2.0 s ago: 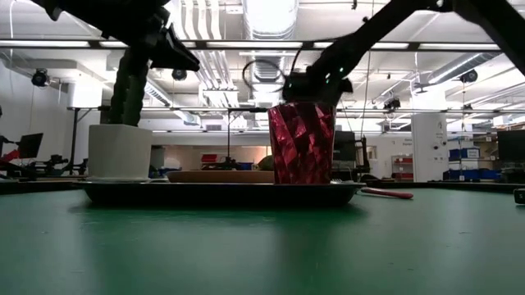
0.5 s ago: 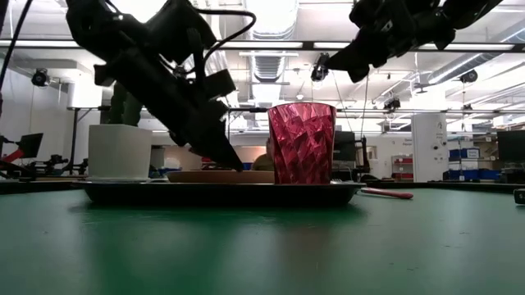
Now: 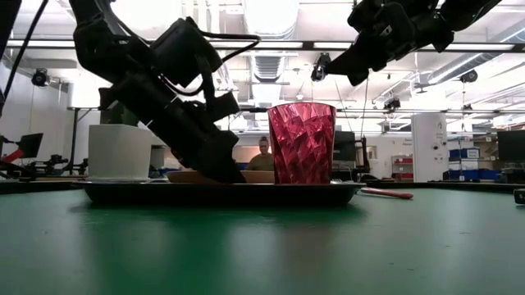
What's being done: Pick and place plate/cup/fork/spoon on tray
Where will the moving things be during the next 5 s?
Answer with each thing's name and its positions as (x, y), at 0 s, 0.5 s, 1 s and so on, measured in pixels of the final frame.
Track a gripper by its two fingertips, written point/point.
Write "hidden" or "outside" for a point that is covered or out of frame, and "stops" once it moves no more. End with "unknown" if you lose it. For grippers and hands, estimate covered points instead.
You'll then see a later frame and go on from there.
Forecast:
left gripper: (248, 188)/(245, 184) (255, 188)/(252, 184) (253, 192)/(250, 188) (240, 191)/(237, 187) (227, 191)/(223, 187) (213, 191)/(210, 187) (203, 192)/(201, 188) (189, 191)/(187, 188) (180, 188)/(178, 185) (169, 188)/(171, 182) (166, 190)/(169, 185)
right gripper: (323, 70)/(326, 68) (323, 71)/(326, 69) (323, 73)/(326, 70) (325, 75)/(328, 72) (326, 76)/(329, 74) (327, 78)/(330, 75) (328, 80)/(331, 77) (332, 85)/(335, 82) (335, 88)/(337, 85) stops

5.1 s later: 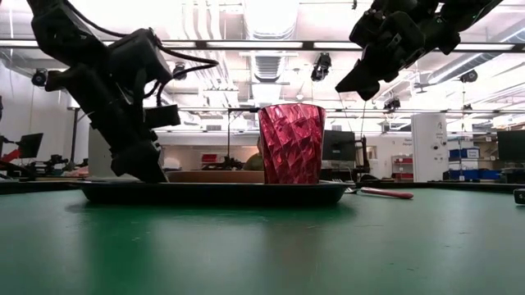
fork with red handle: (374, 191) (374, 191) (374, 191) (374, 191) (374, 191) (374, 191) (374, 191) (374, 191) (374, 188) (369, 168) (344, 98)
left gripper: (166, 191)/(169, 186) (168, 190)/(170, 186) (176, 167)/(178, 163) (189, 129)/(190, 126) (201, 90)/(202, 88) (205, 89)/(206, 86) (206, 89)/(208, 86) (206, 90)/(208, 87) (207, 88)/(208, 85) (207, 86)/(209, 83) (217, 55)/(218, 53)
right gripper: (336, 90)/(338, 87) (336, 90)/(338, 87) (342, 106)/(343, 103) (354, 134)/(352, 130) (365, 161)/(361, 157) (354, 166)/(350, 162) (347, 174)/(341, 170) (344, 186)/(338, 183) (342, 186)/(339, 183) (339, 157)/(336, 153) (334, 75)/(335, 72)

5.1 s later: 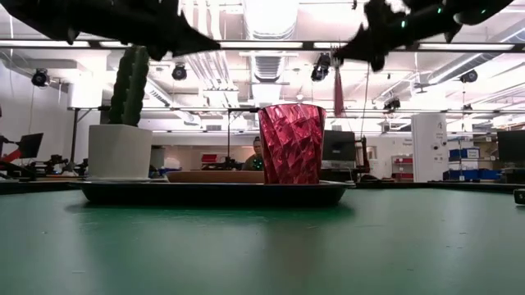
fork with red handle: (338, 81) (306, 39) (283, 33) (270, 34) (265, 34) (261, 34) (224, 57) (157, 114) (182, 159) (182, 171) (182, 183)
left gripper: (219, 48)/(220, 45) (228, 33)/(231, 25) (251, 35)/(249, 36) (266, 41)/(260, 47) (263, 46)/(259, 48) (260, 51)/(258, 49) (203, 76)/(204, 72) (127, 123)/(121, 120) (145, 161)/(139, 156) (147, 171)/(146, 165) (150, 181)/(154, 175)
right gripper: (332, 56)/(335, 53) (307, 15)/(309, 13) (289, 5)/(292, 2) (279, 3)/(282, 1) (277, 5)/(280, 2) (275, 7)/(278, 4) (307, 27)/(308, 12) (324, 38)/(327, 25) (328, 52)/(332, 41) (329, 55)/(333, 44) (330, 58)/(334, 47)

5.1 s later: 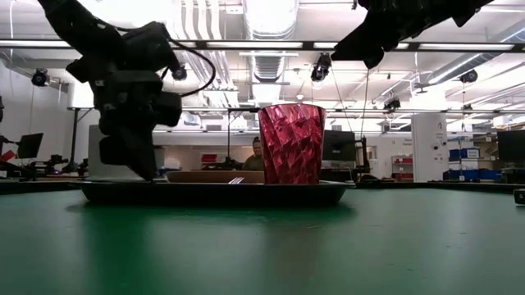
fork with red handle: (182, 185) (182, 185) (182, 185) (184, 185) (187, 185) (191, 185) (194, 185) (194, 185) (200, 180) (205, 181) (204, 184)
left gripper: (150, 183)/(155, 177) (180, 159)/(183, 154) (180, 176)/(184, 172) (173, 189)/(178, 185) (176, 189)/(181, 184) (186, 185)/(189, 180) (190, 188)/(194, 183) (187, 191)/(192, 186) (195, 186)/(200, 181) (202, 186)/(208, 180) (203, 190)/(209, 183)

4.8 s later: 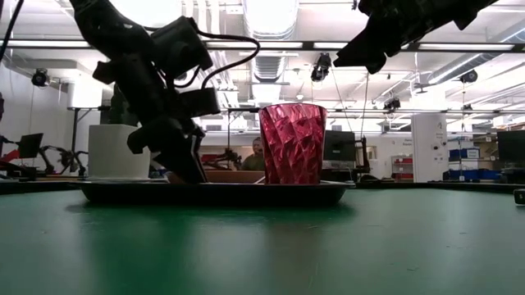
left gripper: (201, 190)/(208, 184) (205, 189)/(211, 183) (204, 190)/(210, 184) (176, 176)/(184, 172) (146, 187)/(155, 181) (145, 191)/(153, 184) (157, 169)/(164, 162) (176, 90)/(179, 86) (155, 76)/(155, 72) (135, 61)/(131, 58) (131, 68)/(129, 66)
right gripper: (333, 64)/(336, 54) (333, 64)/(336, 54) (333, 64)/(336, 54) (333, 65)/(336, 55) (334, 65)/(337, 55) (334, 66)/(337, 56) (335, 66)/(338, 59) (344, 60)/(349, 52) (380, 44)/(388, 36) (416, 29)/(427, 19) (411, 52)/(421, 46)

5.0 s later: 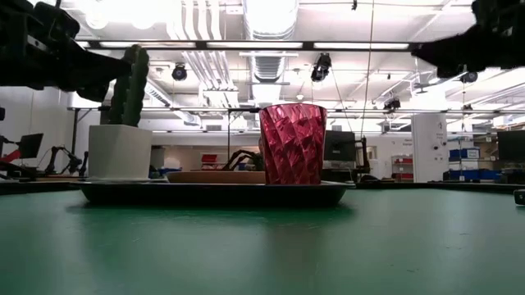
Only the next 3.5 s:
left gripper: (131, 68)/(129, 66) (132, 76)/(130, 74) (134, 93)/(132, 90) (135, 107)/(133, 104) (134, 119)/(130, 110) (133, 129)/(125, 110) (131, 140)/(121, 111) (129, 148)/(121, 115)
right gripper: (411, 52)/(421, 46) (405, 73)/(412, 66) stops

